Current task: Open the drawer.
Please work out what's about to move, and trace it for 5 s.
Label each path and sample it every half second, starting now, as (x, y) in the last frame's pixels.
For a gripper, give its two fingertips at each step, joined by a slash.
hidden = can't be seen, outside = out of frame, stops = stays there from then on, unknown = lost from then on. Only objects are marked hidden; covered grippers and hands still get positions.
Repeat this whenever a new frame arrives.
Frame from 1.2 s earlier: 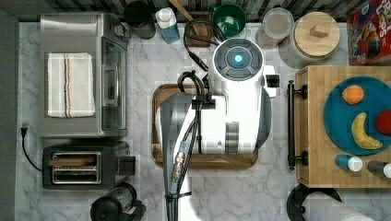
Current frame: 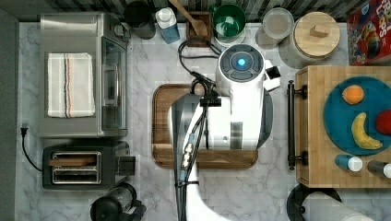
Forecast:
gripper: (253, 110)/(225, 100) (270, 97)/(240, 95) (286, 106)/(257, 107) (301, 102)/(272, 104) (316, 104)/(286, 105) (318, 103)/(289, 103) (308, 112)/(281, 113) (306, 120)/(280, 119) (304, 121)/(278, 119) stops

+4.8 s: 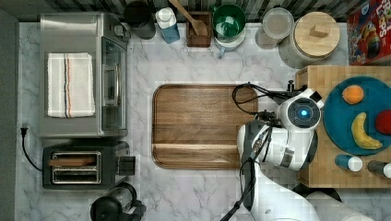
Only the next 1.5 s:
wooden drawer with black handle: (338, 126) (334, 126) (311, 126) (292, 126)
gripper: (302, 119)/(276, 117) (298, 119)/(272, 115) (271, 116)/(247, 114) (242, 119)/(218, 118)

